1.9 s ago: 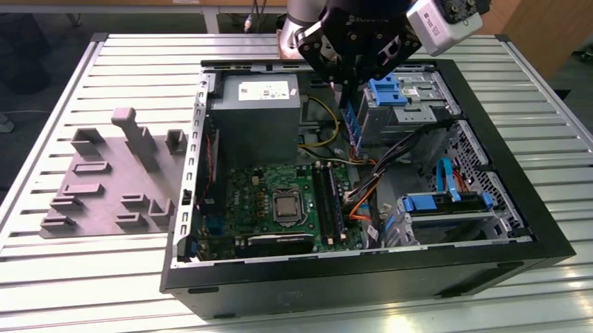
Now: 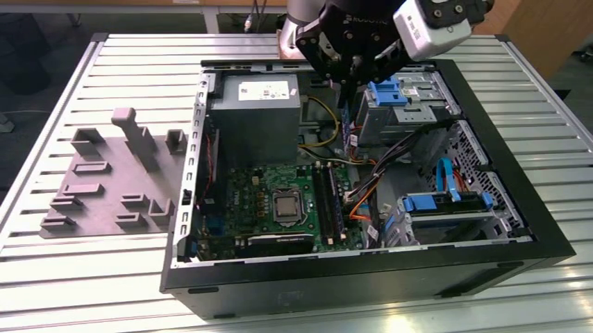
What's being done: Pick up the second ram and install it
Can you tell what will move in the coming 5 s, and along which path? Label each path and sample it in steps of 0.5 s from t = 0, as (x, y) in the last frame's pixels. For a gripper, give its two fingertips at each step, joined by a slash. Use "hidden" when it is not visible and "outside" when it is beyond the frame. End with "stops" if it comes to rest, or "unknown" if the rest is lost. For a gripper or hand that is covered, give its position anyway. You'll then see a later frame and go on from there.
blue RAM stick: (347, 128) (348, 127) (349, 126) (349, 126) (349, 128) (349, 130) (348, 133) (347, 136) (347, 139) stops
gripper: (345, 110)/(342, 110) (345, 111)/(342, 111) (345, 112)/(342, 112) (345, 112)/(342, 112) (344, 113)/(341, 113) (344, 115)/(341, 116) (343, 119)/(340, 119) (342, 122)/(340, 122) (342, 125)/(339, 125) stops

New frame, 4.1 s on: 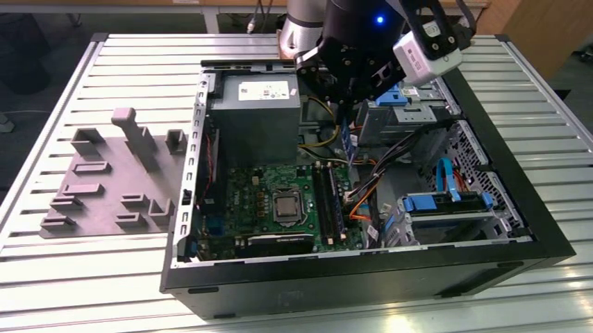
blue RAM stick: (347, 140) (346, 141) (346, 142) (346, 143) (346, 143) (345, 148) (344, 152) (342, 156) (341, 160) (339, 164) (337, 167)
gripper: (342, 125)/(339, 125) (341, 128)/(338, 128) (341, 128)/(338, 129) (341, 128)/(338, 129) (341, 128)/(338, 129) (340, 132)/(337, 132) (338, 137)/(336, 137) (337, 142)/(334, 142) (335, 147)/(333, 147) stops

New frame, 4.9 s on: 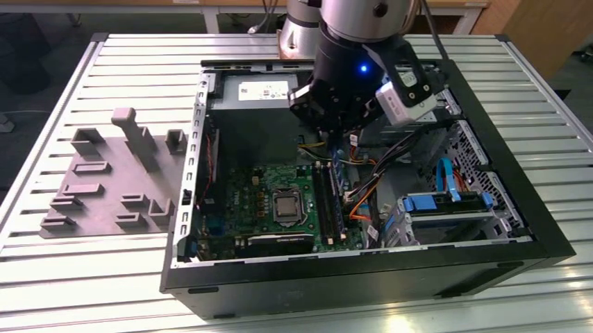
blue RAM stick: (337, 166) (336, 170) (335, 174) (334, 176) (333, 178) (332, 180) (331, 183) (331, 186) (330, 189) stops
gripper: (333, 149)/(330, 150) (332, 153)/(329, 154) (331, 157)/(328, 157) (330, 161)/(327, 161) (329, 164)/(326, 164) (329, 164)/(326, 164) (327, 166)/(325, 167) (327, 170)/(324, 170) (326, 174)/(323, 174) (325, 177)/(323, 177) (325, 180)/(323, 180)

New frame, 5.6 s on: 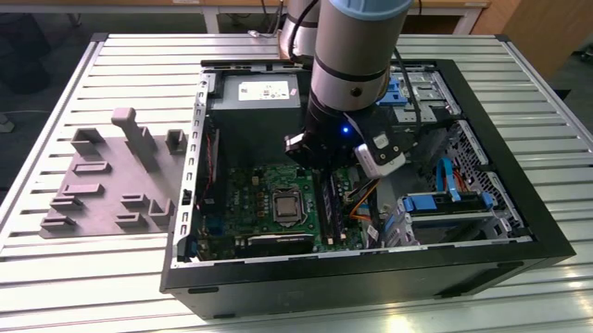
gripper: (325, 182)/(322, 182) (325, 182)/(322, 182) (325, 184)/(322, 185) (325, 187)/(322, 187) (324, 189)/(322, 189) (325, 190)/(322, 190) stops

